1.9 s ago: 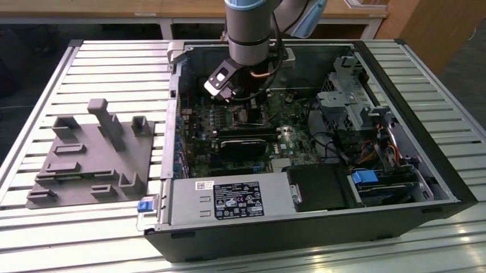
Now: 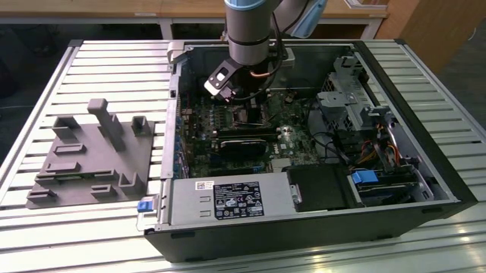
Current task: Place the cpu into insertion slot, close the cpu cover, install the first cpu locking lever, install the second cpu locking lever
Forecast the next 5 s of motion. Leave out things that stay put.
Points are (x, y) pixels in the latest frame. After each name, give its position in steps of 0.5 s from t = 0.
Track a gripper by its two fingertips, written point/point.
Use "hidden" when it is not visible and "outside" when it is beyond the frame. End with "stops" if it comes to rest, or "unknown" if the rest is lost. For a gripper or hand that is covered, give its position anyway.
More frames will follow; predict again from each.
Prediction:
gripper: (252, 129)/(249, 114) (252, 129)/(249, 113) (252, 128)/(249, 113) (252, 126)/(249, 111) (252, 125)/(249, 109) (252, 125)/(249, 110) (251, 122)/(250, 113) (251, 120)/(250, 117) stops

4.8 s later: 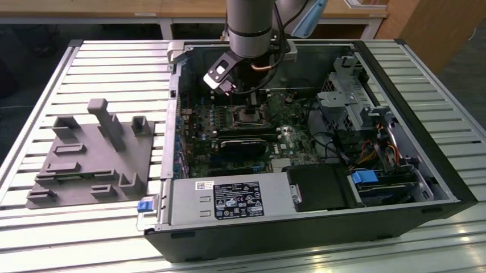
gripper: (251, 118)/(251, 118) (251, 117)/(251, 117) (251, 116)/(251, 116) (251, 115)/(251, 115) (251, 113)/(251, 112) (251, 108)/(251, 108) (251, 102)/(251, 102) (252, 100)/(252, 100) (256, 99)/(255, 99) stops

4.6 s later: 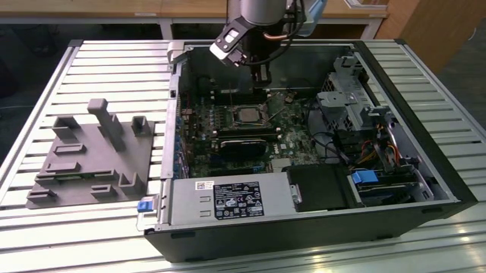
gripper: (257, 99)/(257, 99) (258, 99)/(258, 99) (259, 99)/(259, 99) (263, 99)/(262, 99) (269, 99)/(269, 99) (272, 99)/(272, 99) (276, 99)/(276, 99) (280, 100)/(279, 99) (281, 100)/(281, 100) stops

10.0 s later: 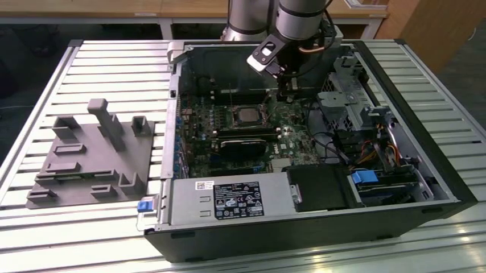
metal CPU socket cover: (271, 105) (270, 105) (269, 104) (267, 104) (263, 104) (254, 111) (250, 114) stops
gripper: (281, 105)/(281, 105) (280, 105)/(280, 105) (278, 105)/(278, 105) (275, 106)/(275, 106) (271, 106)/(271, 106) (268, 106)/(268, 106) (263, 107)/(263, 107) (259, 108)/(259, 108) (258, 109)/(258, 109) (256, 111)/(256, 111) (254, 112)/(254, 112)

